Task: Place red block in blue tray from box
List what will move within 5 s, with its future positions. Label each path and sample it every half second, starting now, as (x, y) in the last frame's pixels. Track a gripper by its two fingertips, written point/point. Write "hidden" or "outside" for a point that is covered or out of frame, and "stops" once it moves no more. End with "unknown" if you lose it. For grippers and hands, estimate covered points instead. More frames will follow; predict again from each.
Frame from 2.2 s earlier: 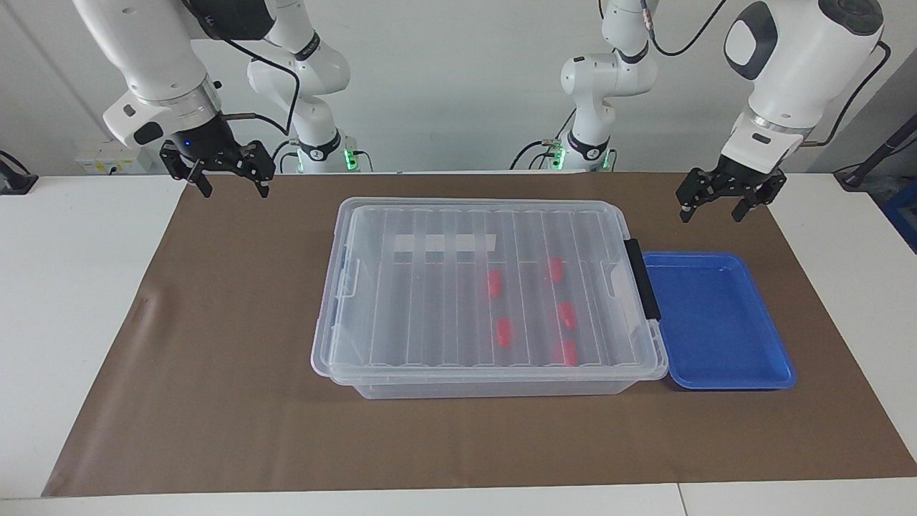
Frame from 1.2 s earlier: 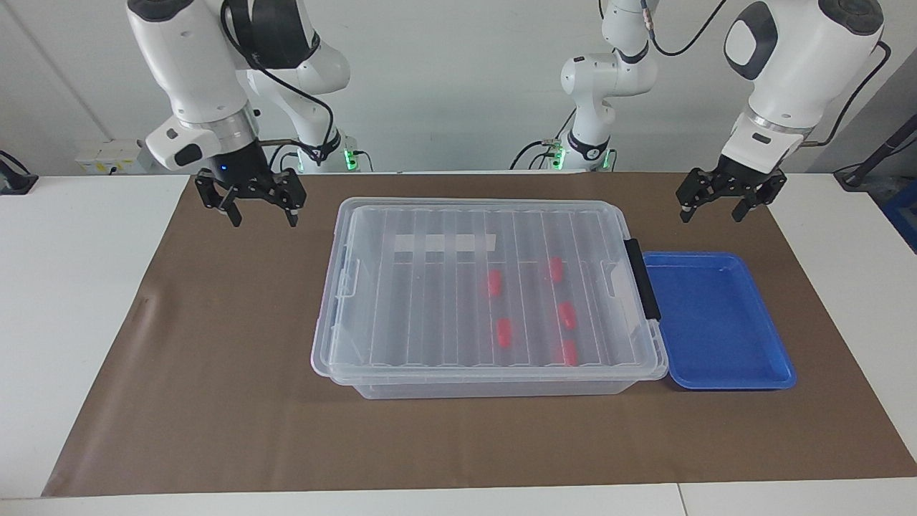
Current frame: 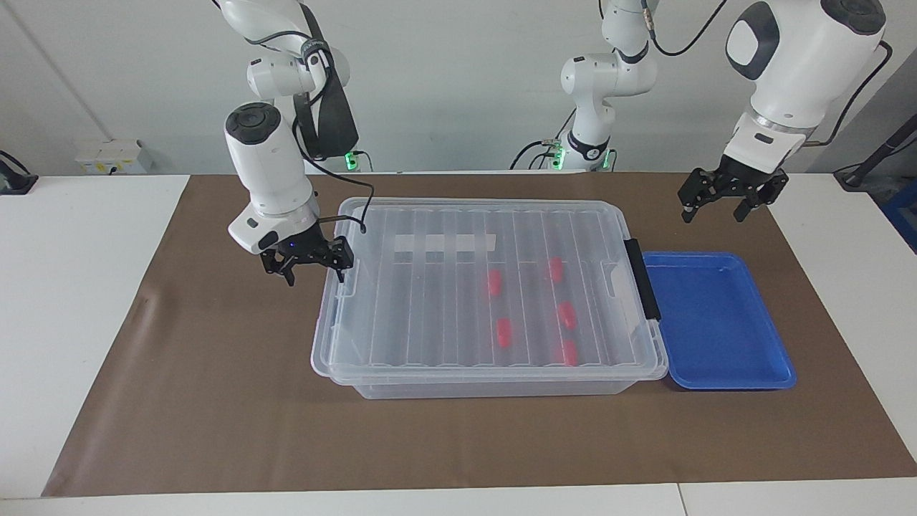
clear plastic box lid: (486, 284) (483, 284) (468, 284) (448, 285) (427, 285) (406, 285) (391, 284) (380, 284) stops
robot's left gripper: (690, 218)/(739, 217) (691, 218)/(739, 217) (690, 219)/(737, 215) (645, 221)/(687, 210) (637, 224)/(676, 211) (616, 253)/(654, 242) (582, 277)/(621, 265) (574, 294)/(613, 283) (559, 313)/(595, 301) (554, 322)/(590, 312) (551, 322)/(586, 312)
robot's right gripper: (294, 282)/(340, 279) (287, 283)/(334, 281) (270, 285)/(318, 284) (250, 284)/(299, 285) (230, 281)/(280, 285) (208, 278)/(259, 283) (193, 275)/(244, 281) (179, 272)/(232, 280) (174, 267)/(228, 276) (178, 223)/(231, 233) (190, 190)/(241, 195)

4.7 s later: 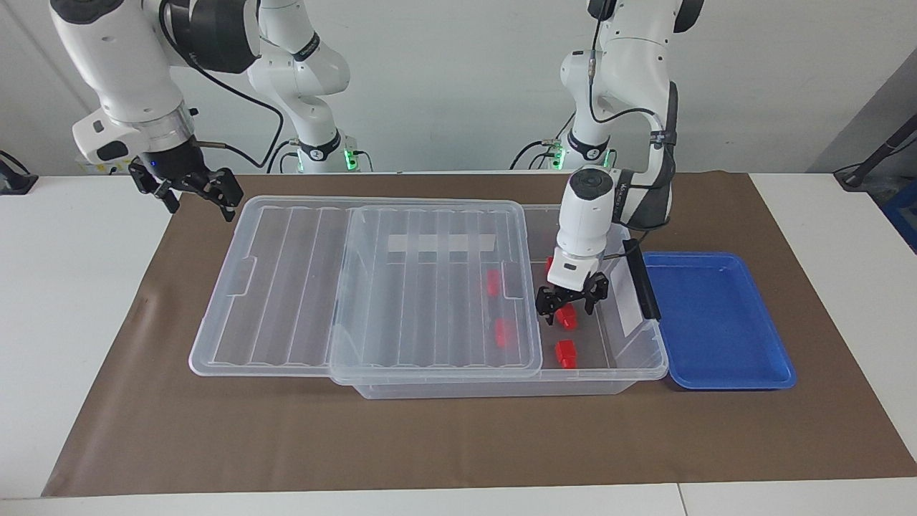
clear plastic box lid: (375, 284) (375, 284) (375, 284) (375, 284) (375, 284) (375, 284) (375, 284) (375, 284) (375, 284) (379, 284) (401, 284)
red block: (566, 314) (566, 314) (568, 315) (569, 314) (582, 289) (602, 251) (678, 229) (722, 259) (723, 287) (710, 318) (703, 326)
robot's left gripper: (551, 322)/(587, 313) (553, 322)/(583, 314) (561, 322)/(573, 318) (559, 321)/(571, 315) (568, 294)/(580, 287) (592, 252)/(605, 244) (692, 226)/(709, 222) (721, 259)/(739, 258) (710, 295)/(727, 295) (701, 321)/(716, 321) (696, 329)/(710, 329)
robot's right gripper: (178, 203)/(230, 211) (194, 196)/(245, 201) (199, 200)/(250, 205) (199, 200)/(250, 205) (199, 200)/(250, 205) (194, 204)/(244, 208) (188, 227)/(204, 228) (175, 263)/(175, 262) (194, 290)/(194, 290) (212, 293)/(212, 293) (240, 294)/(241, 294)

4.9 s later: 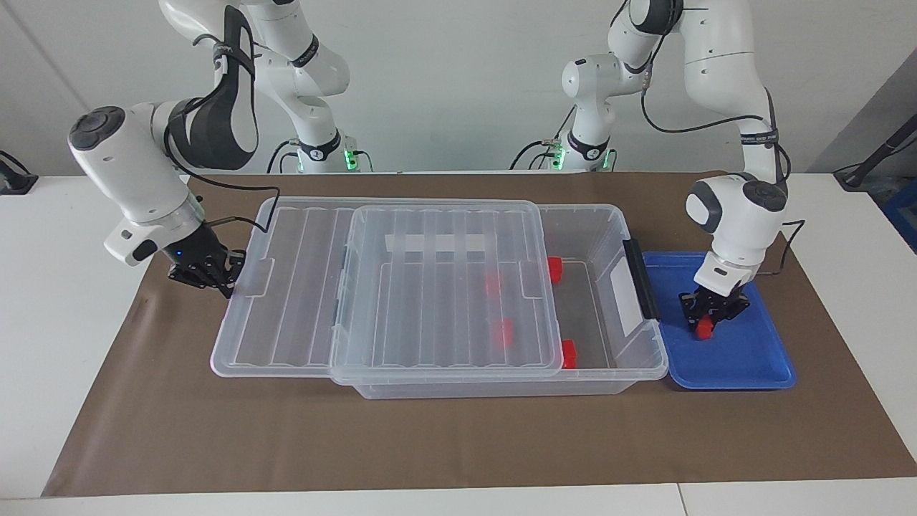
clear plastic box lid: (396, 284) (420, 284) (441, 284) (469, 284) (481, 284) stops
robot's left gripper: (696, 329)/(710, 329) (688, 328)/(715, 328) (699, 300)/(744, 302) (710, 243)/(758, 243) (704, 194)/(754, 195) (703, 194)/(754, 194) (698, 195)/(748, 196) (692, 205)/(741, 206) (694, 205)/(744, 206) (701, 202)/(751, 203) (701, 201)/(752, 202)
robot's right gripper: (231, 294)/(231, 294) (260, 295)/(261, 295) (284, 294)/(284, 294) (304, 292)/(305, 292) (317, 291)/(317, 291) (321, 290)/(322, 290) (311, 291)/(311, 291) (252, 257)/(281, 255) (210, 196)/(263, 196) stops

